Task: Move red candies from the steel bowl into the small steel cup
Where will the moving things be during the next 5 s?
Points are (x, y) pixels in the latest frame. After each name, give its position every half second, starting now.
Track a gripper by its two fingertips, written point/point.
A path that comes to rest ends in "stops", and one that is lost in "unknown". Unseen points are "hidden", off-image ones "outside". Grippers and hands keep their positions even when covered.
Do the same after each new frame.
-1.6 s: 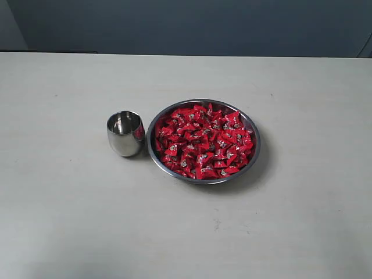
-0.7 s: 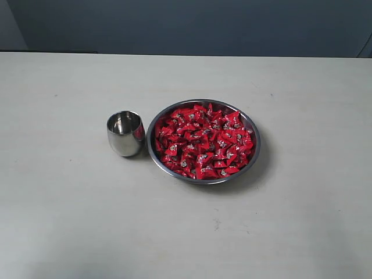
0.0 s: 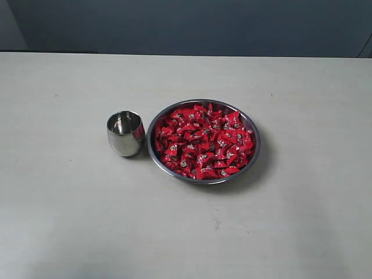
red wrapped candy: (221, 153) (221, 153) (221, 153) (221, 153) (221, 153) (221, 153) (223, 154) (222, 138) (207, 117) (148, 105) (117, 111)
robot's right gripper: outside outside (247, 136)/(265, 134) (226, 146)/(243, 144) (222, 152)/(224, 152) (230, 136)/(230, 136) (223, 158)/(233, 157) (227, 138)/(227, 138) (216, 117)/(216, 117) (147, 99)/(147, 99) (122, 116)/(122, 116)

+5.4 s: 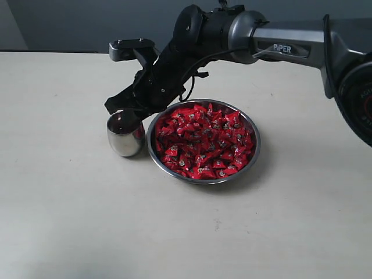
robot's right gripper: (120, 125)/(130, 122) (114, 104)/(126, 101) (170, 112)/(170, 112) (245, 122)/(245, 122) (231, 139)/(234, 139) (215, 158)/(233, 154) (201, 160)/(218, 157) (198, 162)/(216, 159) (193, 173)/(213, 170) (190, 174)/(206, 170) (202, 170)/(205, 169)

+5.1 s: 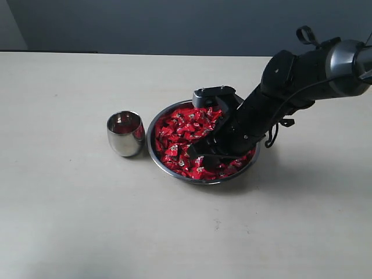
red wrapped candy: (202, 173) (202, 173) (202, 173) (201, 173) (200, 172) (198, 161) (187, 135) (159, 115) (127, 116) (128, 119) hidden
robot's right gripper: (203, 168)/(204, 168) (198, 147)/(198, 147) (197, 153)/(197, 153) (192, 172)/(206, 169) (193, 174)/(208, 172) (197, 163)/(198, 163) (193, 141)/(193, 141) (153, 109)/(153, 109) (126, 115)/(126, 115) (127, 119)/(127, 118) (122, 113)/(133, 111)

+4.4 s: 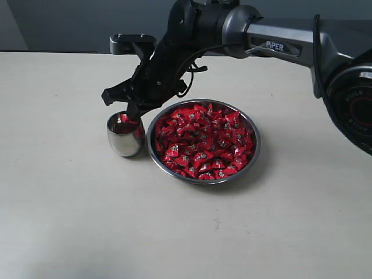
red wrapped candy: (201, 158) (201, 158) (201, 158) (201, 158) (200, 158) (199, 159) (199, 155) (201, 139) (147, 109) (130, 111) (133, 128)
robot's right gripper: (126, 118)/(126, 118) (122, 117)/(133, 115) (193, 105)/(205, 103) (219, 157)/(238, 154) (197, 161)/(217, 157) (192, 164)/(210, 160) (203, 160)/(203, 160) (210, 141)/(210, 141) (158, 110)/(158, 110) (130, 114)/(130, 114) (129, 122)/(138, 119)

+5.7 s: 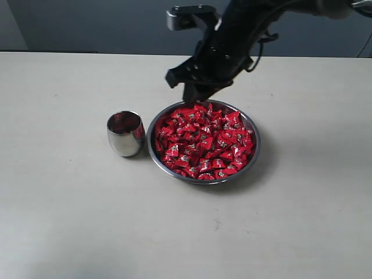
red wrapped candy: (205, 144) (205, 144) (204, 144) (205, 147) (208, 148) (210, 145) (167, 121) (135, 119) hidden hidden hidden
red wrapped candy: (202, 133) (202, 133) (202, 133) (200, 134) (200, 134) (200, 134) (200, 134) (200, 134) (200, 134) (200, 134) (197, 125)
robot's right gripper: (180, 105)/(194, 101) (212, 141)/(228, 138) (197, 144)/(214, 144) (202, 145)/(203, 145) (204, 142)/(214, 141) (209, 144)/(209, 144) (176, 105)/(177, 105) (116, 108)/(117, 108) (119, 118)/(133, 115) (176, 109)/(190, 106) (185, 125)/(200, 124)

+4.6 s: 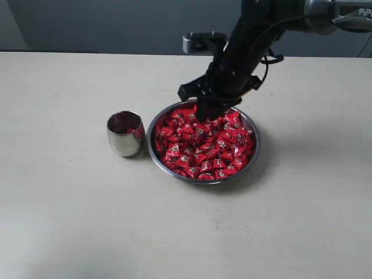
red wrapped candy: (200, 134) (197, 123) (194, 113) (184, 107) (151, 120) (130, 127) (126, 129) stops
robot's right gripper: (191, 120)/(204, 117) (183, 128)/(201, 128) (195, 137)/(206, 136) (156, 103)/(167, 103) (117, 124)/(127, 121) (118, 124)/(128, 121) (116, 123)/(133, 118) (125, 104)/(143, 99) (163, 98)/(180, 93) (169, 98)/(186, 94) (169, 98)/(187, 94)

